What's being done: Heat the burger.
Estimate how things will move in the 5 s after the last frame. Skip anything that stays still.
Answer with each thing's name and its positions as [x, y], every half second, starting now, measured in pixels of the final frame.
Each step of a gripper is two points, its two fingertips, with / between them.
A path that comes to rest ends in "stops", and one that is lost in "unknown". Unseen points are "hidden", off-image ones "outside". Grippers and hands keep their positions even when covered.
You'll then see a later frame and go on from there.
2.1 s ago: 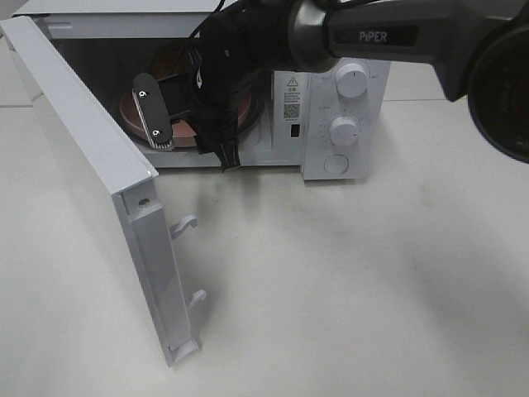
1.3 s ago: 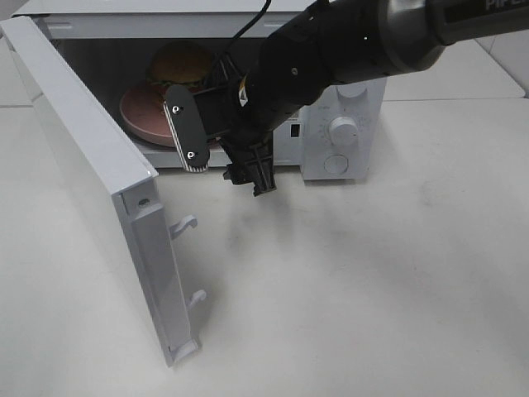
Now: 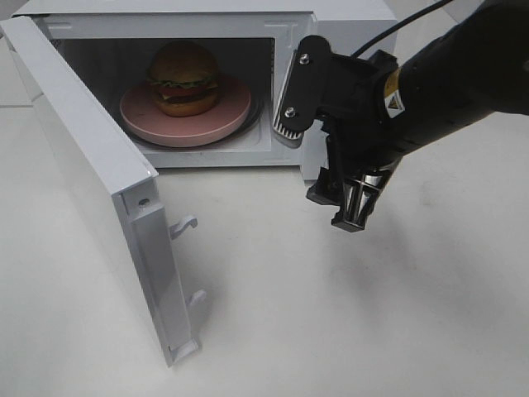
right gripper: [312, 195]/[319, 134] [401, 202]/[422, 139] [491, 209]/[525, 145] outside outside outside outside outside outside outside outside

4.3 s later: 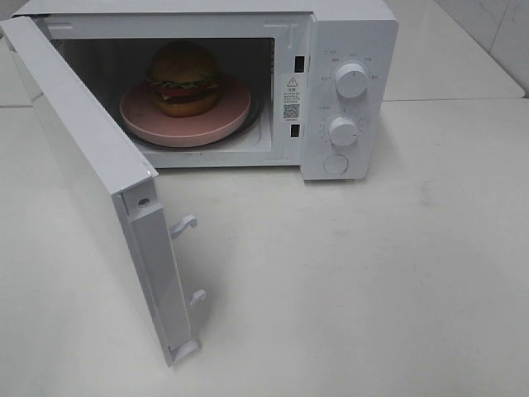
white microwave door: [98, 184] [98, 184] [98, 184] [98, 184] [98, 184] [98, 184] [98, 184] [100, 183] [124, 167] [153, 139] [167, 116]
left gripper: outside outside outside outside outside outside outside [31, 150]/[35, 154] [81, 134]/[85, 138] [124, 109]/[129, 112] [161, 85]/[167, 88]

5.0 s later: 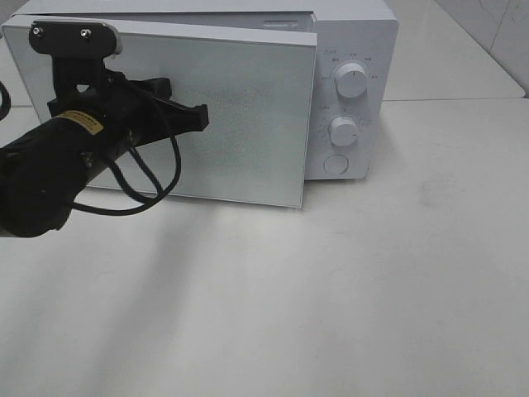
white microwave door: [167, 116] [169, 106] [169, 102] stops
left gripper: [161, 85]/[167, 88] [198, 85]/[205, 87] [217, 81]/[223, 83] [231, 145]/[239, 148] [243, 196]/[252, 200] outside outside outside outside outside outside

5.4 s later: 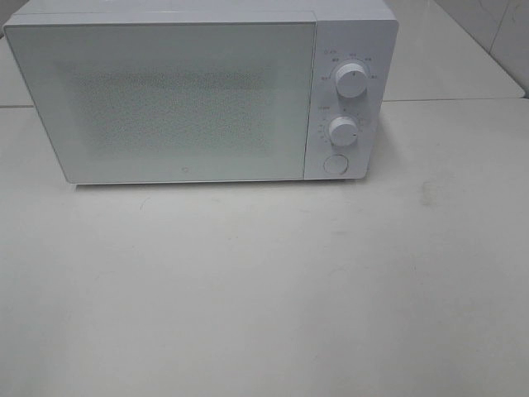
right gripper: outside outside outside outside outside [507, 80]/[527, 79] [468, 105]/[527, 106] [450, 129]/[518, 139] [396, 160]/[467, 158] [358, 164]/[426, 159] [341, 168]/[409, 163]

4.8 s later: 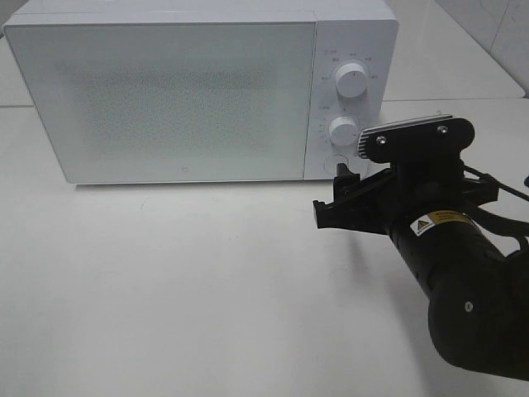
right gripper: [341, 169]/[409, 163] [342, 166]/[409, 164] [336, 157]/[402, 158] [322, 140]/[381, 141] [316, 128]/[370, 128] [321, 127]/[372, 127] [320, 125]/[371, 125] [317, 124]/[368, 124] [315, 128]/[366, 128] [316, 132]/[366, 132] [319, 130]/[362, 131]

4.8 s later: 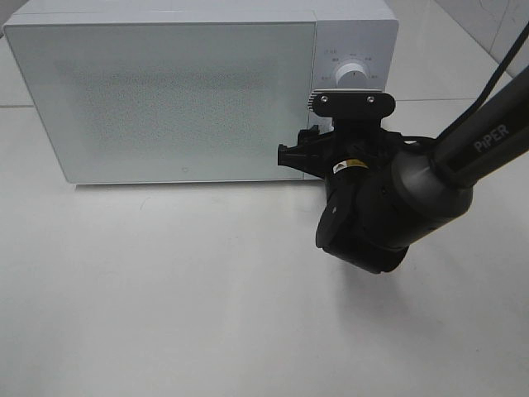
right gripper: [316, 131]/[364, 131] [324, 130]/[359, 131] [327, 130]/[356, 131] [327, 130]/[356, 131] [328, 128]/[356, 133] [331, 124]/[355, 136] [335, 120]/[351, 141] [341, 117]/[345, 143] [346, 117]/[341, 143] stops

